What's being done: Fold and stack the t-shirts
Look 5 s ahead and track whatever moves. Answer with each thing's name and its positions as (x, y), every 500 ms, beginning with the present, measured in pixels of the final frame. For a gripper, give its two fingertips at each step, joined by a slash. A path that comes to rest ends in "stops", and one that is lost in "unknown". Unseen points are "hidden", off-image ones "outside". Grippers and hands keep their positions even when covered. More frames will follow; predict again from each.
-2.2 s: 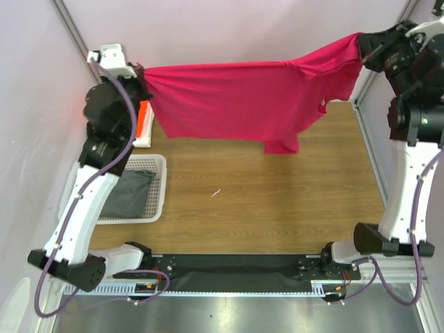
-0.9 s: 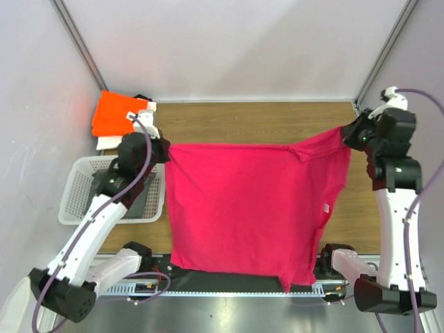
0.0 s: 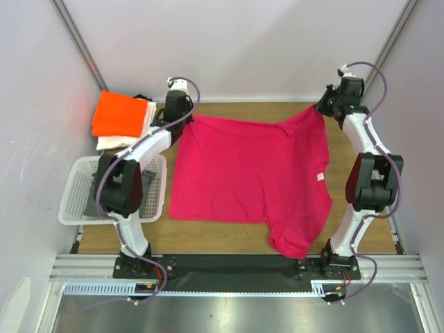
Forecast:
pink-red t-shirt: (255, 176) (255, 167) (255, 163) (256, 166) (256, 169) (256, 173) (256, 177) (256, 178) (255, 168) (255, 162) (255, 162)
robot's left gripper: (186, 112)/(186, 112) (187, 110)/(187, 110) (184, 109)/(184, 109) (184, 116)/(184, 116) (184, 122)/(184, 122) (183, 122)/(183, 122) (181, 133)/(181, 133) (181, 145)/(181, 145) (180, 111)/(180, 111) (184, 116)/(184, 116) (183, 109)/(183, 109)
robot's right gripper: (316, 107)/(316, 107) (309, 98)/(309, 98) (307, 95)/(307, 95) (306, 107)/(306, 107) (309, 111)/(309, 111) (309, 129)/(309, 129) (314, 144)/(314, 144) (315, 156)/(315, 156) (317, 113)/(317, 113) (312, 110)/(312, 110) (313, 104)/(313, 104)

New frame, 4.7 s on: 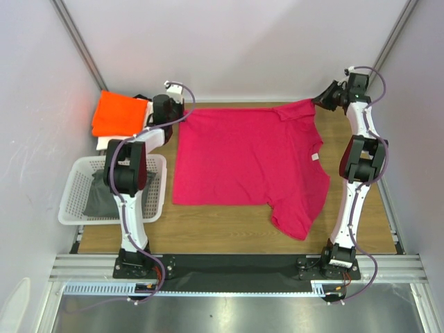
pink-red t-shirt: (255, 161) (255, 163) (255, 169) (255, 176) stops
robot's left gripper: (183, 109)/(183, 109) (182, 112)/(182, 112) (178, 118)/(178, 118) (178, 132)/(178, 132) (172, 122)/(189, 124) (178, 145)/(192, 140) (177, 153)/(186, 149) (178, 160)/(188, 157) (178, 146)/(190, 143) (179, 156)/(189, 153) (179, 155)/(189, 152)
robot's right gripper: (313, 102)/(313, 102) (311, 115)/(311, 115) (311, 125)/(311, 125) (309, 154)/(310, 154) (309, 132)/(321, 144) (307, 133)/(317, 142) (306, 134)/(317, 144) (306, 138)/(317, 148) (307, 152)/(317, 161) (300, 157)/(308, 164) (302, 161)/(311, 166)

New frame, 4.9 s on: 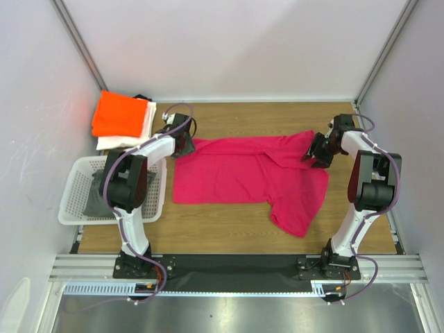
robot's left gripper: (179, 155)/(189, 152) (177, 155)/(187, 151) (178, 155)/(188, 152) (178, 156)/(188, 153) (178, 157)/(187, 154) (178, 156)/(188, 154) (179, 156)/(189, 155) (184, 134)/(195, 133) (188, 142)/(196, 140) (184, 145)/(191, 141) (183, 145)/(190, 141)
robot's right gripper: (302, 160)/(311, 166) (302, 164)/(304, 166) (309, 154)/(309, 154) (313, 155)/(313, 155) (314, 158)/(314, 158) (317, 163)/(317, 163) (310, 163)/(322, 173) (311, 140)/(318, 147) (313, 142)/(314, 143) (316, 146)/(316, 146) (315, 139)/(322, 144)

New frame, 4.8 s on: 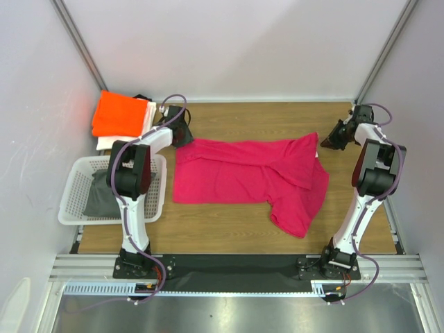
pink-red t-shirt: (255, 177) (255, 177) (255, 177) (256, 176) (257, 176) (257, 176) (257, 176) (257, 169) (256, 163) stops
robot's left gripper: (183, 145)/(190, 142) (183, 145)/(191, 141) (183, 145)/(191, 141) (183, 146)/(191, 142) (183, 144)/(192, 141) (183, 130)/(197, 127) (194, 145)/(207, 142) (192, 143)/(204, 138) (190, 135)/(203, 130) (181, 126)/(198, 122) (178, 157)/(194, 153)
robot's right gripper: (321, 145)/(322, 145) (311, 131)/(319, 136) (309, 137)/(314, 139) (319, 141)/(319, 141) (321, 141)/(324, 143) (316, 119)/(325, 124) (292, 140)/(301, 143) (292, 140)/(300, 143) (289, 126)/(299, 130) (326, 125)/(337, 132) (317, 153)/(326, 158)

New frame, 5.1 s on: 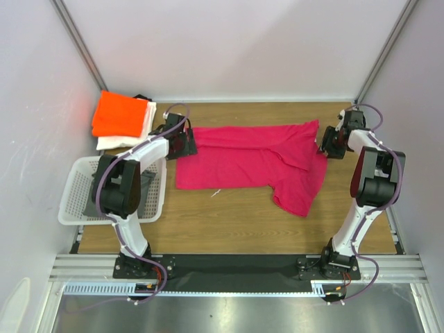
robot's left gripper: (178, 157)/(194, 154) (177, 163)/(193, 160) (177, 165)/(193, 162) (177, 165)/(193, 162) (177, 165)/(193, 162) (177, 165)/(193, 162) (177, 165)/(193, 162) (177, 165)/(193, 162) (177, 165)/(193, 162) (177, 165)/(193, 162) (185, 151)/(201, 150)
robot's right gripper: (318, 153)/(327, 156) (318, 146)/(326, 148) (317, 147)/(322, 148) (318, 147)/(321, 148) (314, 146)/(320, 147) (315, 148)/(322, 148) (315, 149)/(323, 150) (318, 149)/(319, 149) (327, 149)/(327, 149) (333, 149)/(333, 149) (325, 142)/(338, 146)

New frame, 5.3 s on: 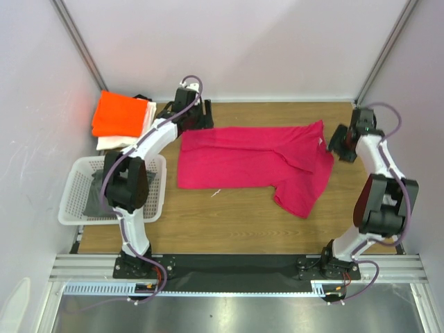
robot's left gripper: (195, 126)/(212, 124) (202, 130)/(217, 128) (199, 137)/(214, 133) (199, 137)/(213, 132) (200, 137)/(215, 133) (194, 121)/(210, 118) (201, 127)/(216, 124) (203, 134)/(217, 130) (200, 136)/(213, 129) stops
robot's right gripper: (327, 152)/(339, 159) (320, 179)/(330, 187) (323, 184)/(326, 186) (329, 193)/(330, 193) (329, 176)/(337, 182) (325, 127)/(335, 135) (324, 120)/(332, 125) (320, 125)/(327, 129) (321, 128)/(322, 128) (325, 130)/(327, 131) (321, 130)/(323, 131)

